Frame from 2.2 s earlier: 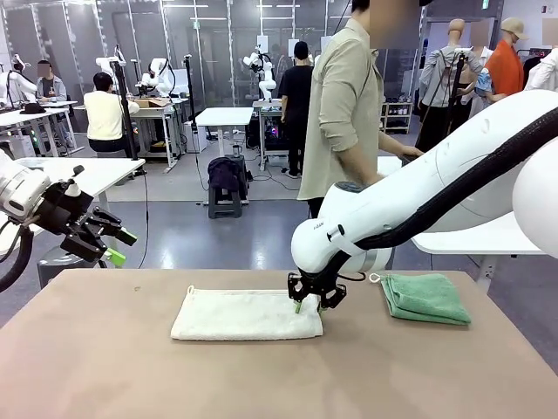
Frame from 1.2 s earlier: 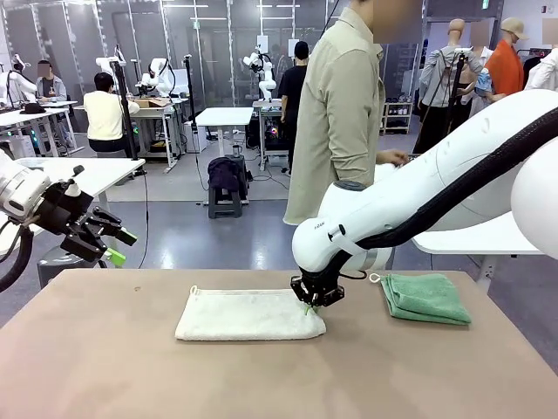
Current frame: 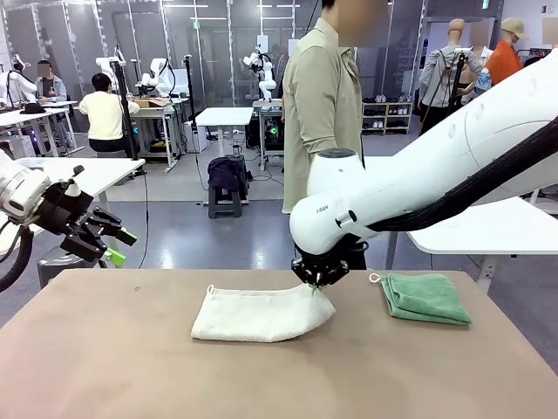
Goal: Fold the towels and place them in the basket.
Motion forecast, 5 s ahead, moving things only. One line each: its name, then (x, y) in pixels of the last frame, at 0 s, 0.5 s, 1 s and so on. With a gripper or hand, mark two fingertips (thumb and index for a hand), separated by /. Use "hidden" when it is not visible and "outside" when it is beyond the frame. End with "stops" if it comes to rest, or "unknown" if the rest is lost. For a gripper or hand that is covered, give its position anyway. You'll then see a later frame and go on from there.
white towel: (262, 314) (251, 312) (235, 312) (234, 312) stops
hand on the left: (362, 223)/(357, 233) (358, 230)/(350, 238) (351, 225)/(345, 235) (343, 226)/(337, 235) (335, 226)/(330, 235) (327, 226)/(322, 236) (312, 226)/(307, 235) (298, 226)/(293, 235) (290, 226)/(286, 235) (279, 225)/(274, 232) (266, 226)/(262, 231)
robot's right gripper: (317, 293)/(315, 293) (283, 279)/(281, 279) (239, 291)/(237, 291) (218, 299)/(216, 299) (219, 298)/(205, 297) (219, 292)/(202, 291) (247, 284)/(230, 282) (278, 290)/(259, 288) (282, 289)/(262, 286) (287, 284)/(268, 281) (285, 296)/(268, 289)

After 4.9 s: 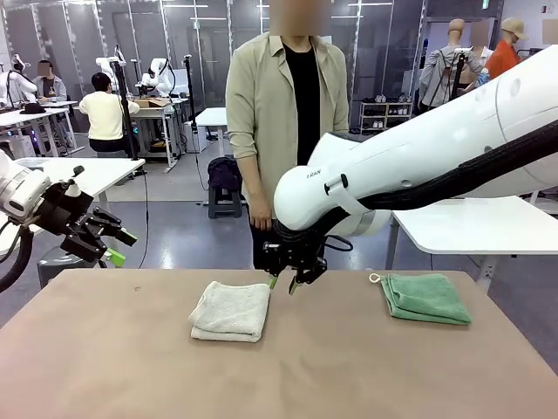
white towel: (230, 312) (230, 312) (230, 312) (230, 312) (230, 312) (230, 312) (230, 312) (230, 312) (230, 311) (254, 307) (295, 301)
hand on the left: (270, 225)/(266, 230) (251, 227)/(248, 232) (248, 224)/(245, 230) (246, 228)/(243, 233) (238, 231)/(233, 235) (231, 232)/(226, 237) (234, 235)/(229, 239) (244, 232)/(240, 237) (262, 230)/(257, 236) (269, 231)/(265, 237) (269, 231)/(266, 237)
hand on the right: (337, 218)/(337, 227) (330, 218)/(331, 227) (330, 219)/(330, 228) (324, 219)/(325, 228) (316, 219)/(316, 228) (309, 219)/(310, 228) (310, 219)/(310, 228) (326, 222)/(327, 230) (344, 225)/(345, 233) (350, 226)/(351, 234) (350, 227)/(351, 235)
robot's right gripper: (288, 292)/(271, 286) (272, 307)/(257, 299) (274, 305)/(259, 297) (273, 309)/(259, 301) (270, 311)/(256, 303) (264, 312)/(257, 308) (261, 310)/(259, 309) (261, 310)/(260, 309) (261, 310)/(260, 309) (268, 295)/(266, 295) (297, 272)/(296, 271)

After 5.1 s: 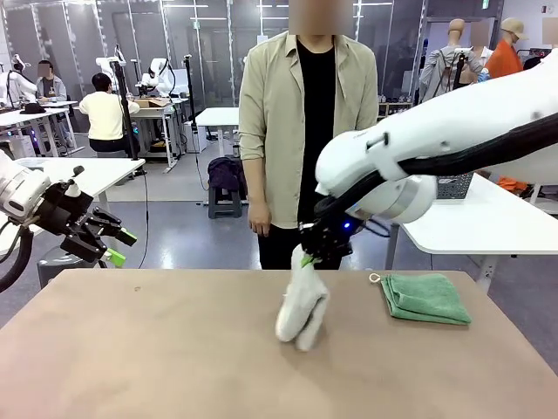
white towel: (303, 299) (342, 276) (376, 267) (402, 260) (401, 260) (398, 258) (395, 257) (397, 260) (407, 271) (417, 277) (424, 282)
hand on the left: (269, 231)/(266, 237) (272, 231)/(269, 237) (273, 231)/(269, 237) (273, 231)/(269, 237) (274, 231)/(270, 237) (274, 231)/(270, 237) (274, 231)/(270, 237) (276, 231)/(272, 237) (278, 232)/(276, 238) (282, 233)/(280, 239) (285, 234)/(282, 240)
hand on the right: (350, 227)/(351, 235) (350, 228)/(350, 235) (351, 229)/(352, 235) (352, 230)/(353, 236) (352, 230)/(353, 236) (351, 230)/(352, 236) (351, 230)/(352, 236) (352, 230)/(354, 237) (356, 233)/(357, 239) (360, 233)/(360, 240) (361, 233)/(362, 240)
robot's right gripper: (305, 267)/(303, 266) (350, 241)/(348, 241) (394, 236)/(393, 235) (404, 228)/(402, 227) (402, 228)/(401, 227) (401, 227)/(400, 226) (397, 225)/(396, 224) (399, 229)/(397, 228) (413, 241)/(412, 240) (435, 254)/(433, 253) (450, 267)/(435, 261)

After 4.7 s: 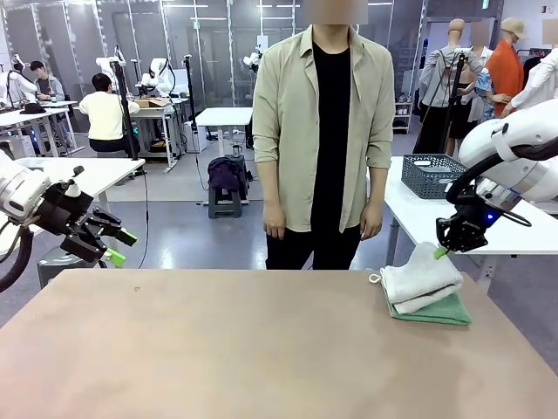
white towel: (421, 279) (426, 284) (427, 288) (427, 288) (427, 288) (427, 288) (427, 288) (427, 288) (427, 288) (427, 288) (410, 271)
green towel: (425, 299) (425, 299) (425, 299) (425, 299) (425, 299) (425, 299) (425, 299) (425, 299) (425, 299) (425, 299) (403, 286)
hand on the left: (284, 233)/(282, 239) (285, 234)/(282, 240) (282, 232)/(280, 238) (283, 233)/(280, 239) (286, 235)/(283, 241) (288, 236)/(285, 242) (284, 238)/(281, 245) (258, 242)/(254, 249) (261, 244)/(258, 253) (300, 245)/(302, 255) (313, 246)/(315, 255)
hand on the right: (362, 233)/(362, 240) (361, 233)/(361, 240) (359, 233)/(359, 240) (359, 233)/(360, 240) (362, 234)/(363, 241) (364, 236)/(366, 243) (360, 239)/(362, 247) (338, 241)/(340, 249) (354, 247)/(362, 256) (439, 274)/(466, 285) (417, 258)/(431, 264)
robot's left gripper: (123, 262)/(134, 243) (123, 262)/(134, 243) (123, 262)/(134, 243) (123, 262)/(134, 243) (123, 262)/(134, 243) (123, 262)/(134, 243) (123, 262)/(134, 243) (92, 238)/(104, 221) outside outside outside
robot's right gripper: (441, 260)/(437, 258) (456, 268)/(435, 260) (473, 263)/(443, 254) (487, 247)/(452, 239) (489, 249)/(452, 242) (492, 251)/(455, 243) (497, 250)/(460, 241) (499, 228)/(471, 213) (533, 204)/(516, 175) (541, 197)/(537, 157) (553, 193)/outside

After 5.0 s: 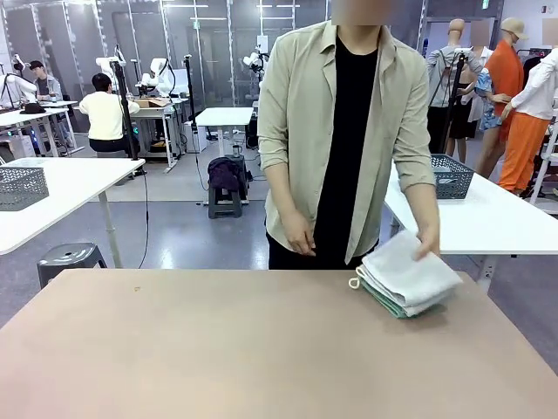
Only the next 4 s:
white towel: (410, 271) (371, 200) (383, 181) (410, 157) (435, 160) (438, 171) stops
green towel: (403, 286) (367, 218) (383, 195) (411, 167) (434, 170) (438, 181) stops
hand on the left: (313, 246)/(315, 255) (351, 219)/(352, 237) (373, 190)/(382, 205) (411, 160)/(420, 170) (434, 154)/(435, 163) (381, 202)/(372, 209) (355, 229)/(340, 235) (367, 228)/(354, 235) (362, 236)/(349, 245)
hand on the right: (417, 258)/(431, 264) (372, 183)/(382, 188) (379, 168)/(386, 172) (397, 148)/(403, 153) (417, 150)/(424, 156) (425, 154)/(434, 151) outside outside outside
robot's right gripper: (553, 193)/outside (556, 192)/outside outside outside stops

